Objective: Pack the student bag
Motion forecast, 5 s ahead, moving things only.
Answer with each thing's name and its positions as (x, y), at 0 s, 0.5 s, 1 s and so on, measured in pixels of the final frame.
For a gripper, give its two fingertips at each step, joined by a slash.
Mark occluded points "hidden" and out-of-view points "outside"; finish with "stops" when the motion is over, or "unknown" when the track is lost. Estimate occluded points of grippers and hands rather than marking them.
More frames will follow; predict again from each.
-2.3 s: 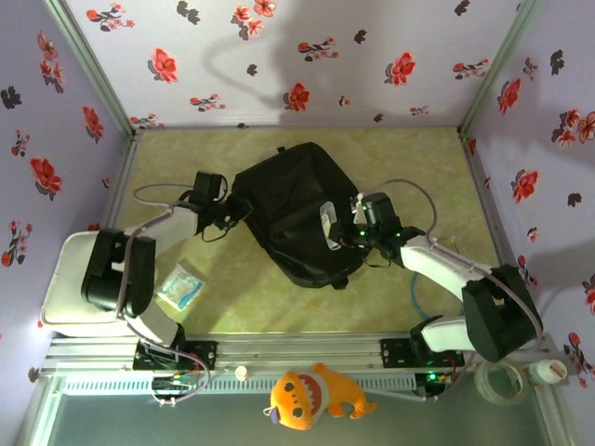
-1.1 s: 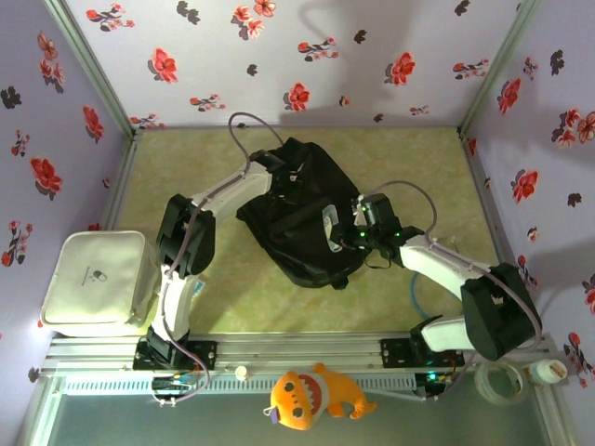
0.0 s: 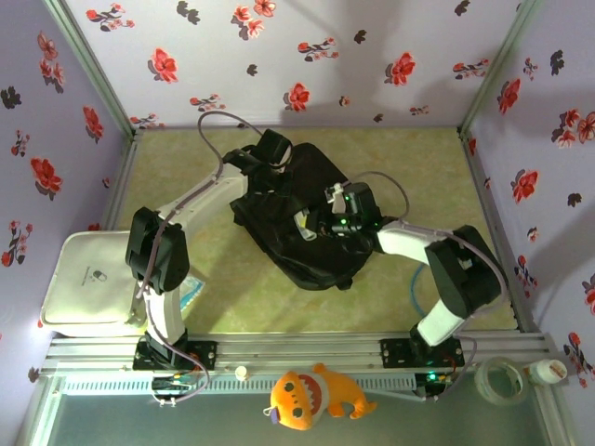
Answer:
robot's left gripper: (285, 188)/(285, 188) (281, 190)/(281, 190) (281, 190)/(281, 190) (281, 190)/(281, 190) (281, 189)/(282, 189) (238, 186)/(256, 179) (193, 231)/(215, 212) stops
robot's right gripper: (304, 224)/(307, 225) (300, 211)/(307, 216) (316, 224)/(325, 227) (308, 223)/(312, 224) (303, 213)/(305, 214) (308, 215)/(324, 215) (271, 226)/(285, 218) (269, 227)/(275, 222) (282, 216)/(284, 215) (277, 215)/(286, 211) (276, 218)/(286, 213)

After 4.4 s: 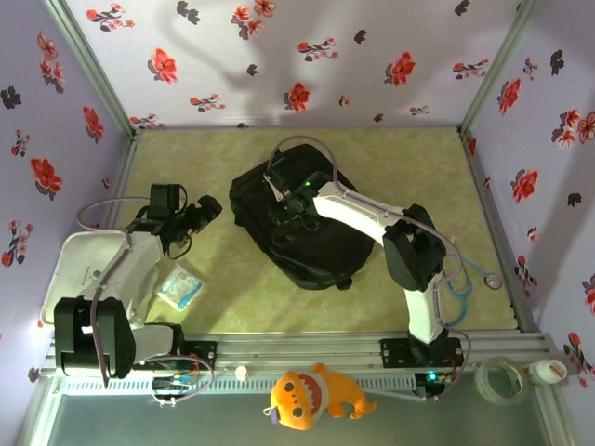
black backpack: (302, 216) (302, 216) (302, 216) (302, 216) (302, 216) (302, 216) (302, 216) (303, 216) (304, 215) (306, 215) (314, 209)
robot's left gripper: (193, 230)/(215, 209) (193, 230)/(216, 209) (194, 230)/(216, 209) (194, 231)/(217, 209) (194, 231)/(217, 210) (195, 231)/(217, 210) (195, 231)/(218, 210) (223, 225)/(241, 210) (265, 228)/(274, 221) (275, 221)/(275, 221) (274, 221)/(274, 221)
robot's right gripper: (278, 215)/(286, 211) (276, 218)/(285, 213) (270, 226)/(281, 219) (268, 228)/(275, 222) (271, 224)/(274, 223) (275, 218)/(278, 215) (274, 220)/(279, 218) (283, 215)/(283, 215) (287, 211)/(287, 211) (303, 203)/(303, 203) (340, 185)/(340, 185)

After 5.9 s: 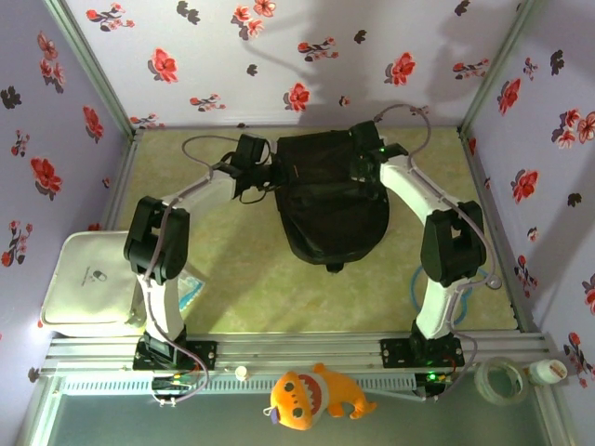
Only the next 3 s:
robot's left gripper: (287, 179)/(295, 175) (220, 166)/(252, 158) (156, 215)/(191, 207) (159, 214)/(193, 211) (170, 210)/(202, 211) (167, 206)/(199, 205) (166, 206)/(199, 205)
robot's right gripper: (363, 172)/(369, 173) (390, 151)/(427, 161) (421, 213)/(455, 226) (413, 206)/(446, 216) (407, 203)/(440, 211) stops

